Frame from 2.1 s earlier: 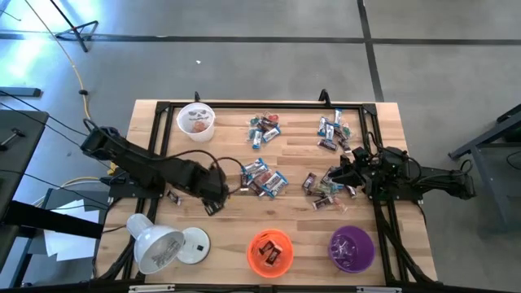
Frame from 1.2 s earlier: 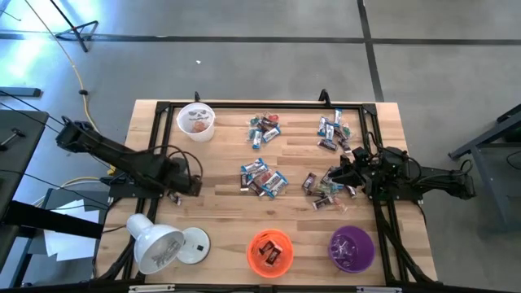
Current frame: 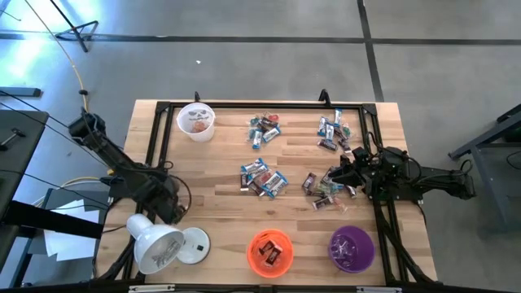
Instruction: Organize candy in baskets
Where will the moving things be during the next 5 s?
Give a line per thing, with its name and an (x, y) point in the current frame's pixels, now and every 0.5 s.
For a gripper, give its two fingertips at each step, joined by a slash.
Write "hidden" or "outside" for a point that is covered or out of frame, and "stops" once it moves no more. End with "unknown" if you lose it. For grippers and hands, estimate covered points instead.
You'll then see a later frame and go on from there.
robot's left gripper: (162, 207)/(168, 212) (166, 205)/(165, 213) (172, 197)/(171, 205) (171, 193)/(168, 201) (174, 191)/(172, 199) (173, 192)/(172, 200) (179, 194)/(180, 199) (182, 197)/(182, 197) (187, 194)/(187, 195) (211, 192)/(211, 192) (254, 208)/(254, 209)

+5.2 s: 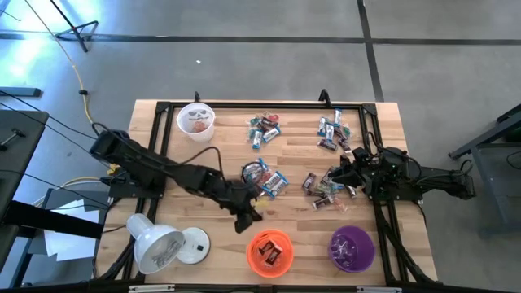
robot's left gripper: (259, 219)/(259, 220) (271, 239)/(271, 241) (269, 246)/(270, 250) (270, 239)/(272, 246) (260, 191)/(264, 197) (258, 141)/(260, 147) (249, 133)/(251, 139) (247, 129)/(251, 132) (247, 131)/(252, 134) stops

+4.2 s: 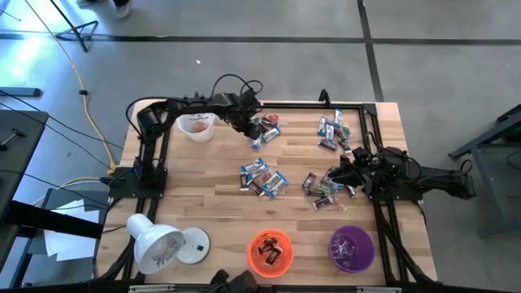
robot's left gripper: (248, 132)/(253, 135) (249, 134)/(253, 137) (245, 136)/(249, 139) (243, 140)/(244, 140) (237, 126)/(237, 126) (203, 109)/(203, 109) (197, 111)/(201, 113) (225, 104)/(228, 107) (237, 119)/(239, 121) (246, 119)/(250, 124) (248, 117)/(251, 124)

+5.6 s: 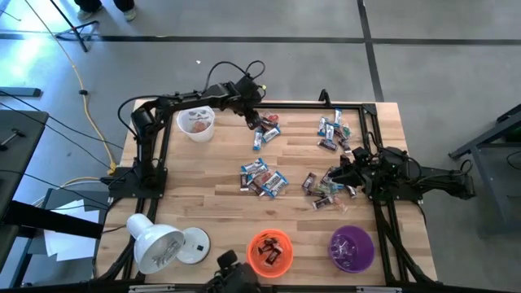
robot's left gripper: (252, 110)/(257, 116) (248, 115)/(252, 121) (252, 114)/(255, 121) (250, 114)/(253, 120) (252, 114)/(255, 120) (252, 118)/(255, 123) (247, 114)/(250, 119) (247, 116)/(250, 121) (247, 119)/(247, 119) (242, 115)/(242, 115) (228, 104)/(228, 104)

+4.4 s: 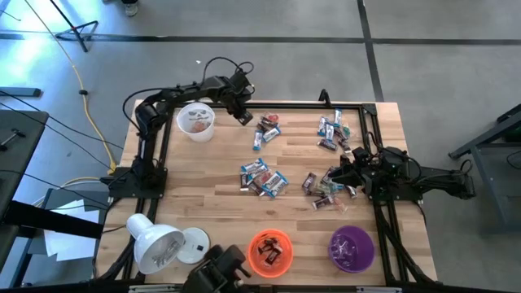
robot's left gripper: (243, 117)/(243, 117) (233, 106)/(233, 106) (202, 110)/(203, 110) (193, 110)/(198, 113) (198, 113)/(204, 116) (237, 119)/(240, 123) (252, 118)/(253, 123) (255, 116)/(255, 121) (269, 97)/(269, 103) (270, 100)/(270, 106) (258, 102)/(260, 108)

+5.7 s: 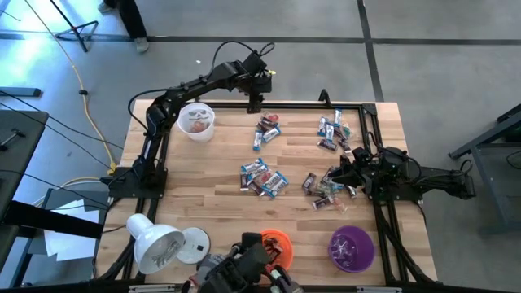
brown wrapped chocolate bar: (270, 241) (270, 241) (270, 241) (274, 243) (282, 247) (291, 252) (293, 252) (294, 252) (292, 253) (288, 252) (284, 251)
orange bowl: (269, 253) (269, 253) (269, 253) (274, 255) (285, 260) (297, 265) (299, 265) (300, 265) (299, 264) (294, 264) (290, 263)
robot's left gripper: (263, 92)/(263, 99) (270, 96)/(270, 102) (271, 99)/(271, 105) (265, 94)/(266, 98) (265, 107)/(266, 110) (267, 104)/(268, 109) (267, 109)/(267, 115) (269, 109)/(269, 115) (266, 116)/(267, 121) (267, 117)/(267, 118) (265, 113)/(265, 113)

